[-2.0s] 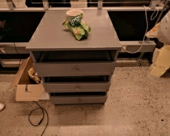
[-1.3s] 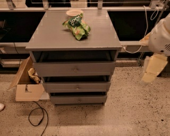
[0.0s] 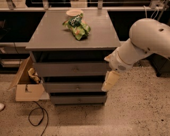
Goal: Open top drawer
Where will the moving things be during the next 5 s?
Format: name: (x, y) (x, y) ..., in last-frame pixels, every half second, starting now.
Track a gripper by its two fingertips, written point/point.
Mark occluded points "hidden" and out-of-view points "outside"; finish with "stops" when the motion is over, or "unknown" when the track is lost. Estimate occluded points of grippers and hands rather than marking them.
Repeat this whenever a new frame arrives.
robot gripper with yellow fingers: (104, 90)/(104, 59) (98, 89)/(97, 59) (95, 87)/(94, 59) (94, 85)/(92, 58) (95, 83)/(92, 57) (95, 80)/(92, 56) (96, 79)/(93, 57) (96, 79)/(94, 59) (97, 77)/(96, 62) (97, 74)/(96, 66) (97, 73)/(96, 67)

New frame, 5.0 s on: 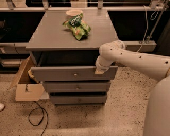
gray top drawer: (75, 63) (75, 63) (75, 64) (75, 64) (75, 64) (75, 64) (75, 64) (75, 65) (74, 68) (74, 68) (74, 71)
robot gripper with yellow fingers: (97, 73)/(96, 67) (97, 73)/(96, 67) (97, 76)/(96, 65) (99, 82)/(97, 62) (100, 84)/(97, 60) (101, 85)/(97, 61) (101, 86)/(97, 61) (100, 82)/(97, 67) (99, 80)/(97, 71) (100, 81)/(98, 73) (100, 86)/(99, 77)

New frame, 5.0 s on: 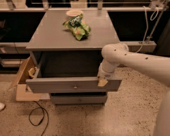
gray top drawer: (74, 71) (74, 71) (74, 71) (74, 72) (74, 73) (74, 73) (74, 74) (74, 74) stops
robot gripper with yellow fingers: (100, 86)/(99, 77) (100, 86)/(98, 77) (100, 87)/(98, 77) (100, 88)/(98, 78) (100, 88)/(98, 79) (100, 89)/(99, 80) (100, 90)/(99, 80) (100, 91)/(99, 81) (100, 91)/(99, 81) (101, 92)/(99, 80) (102, 95)/(100, 76)

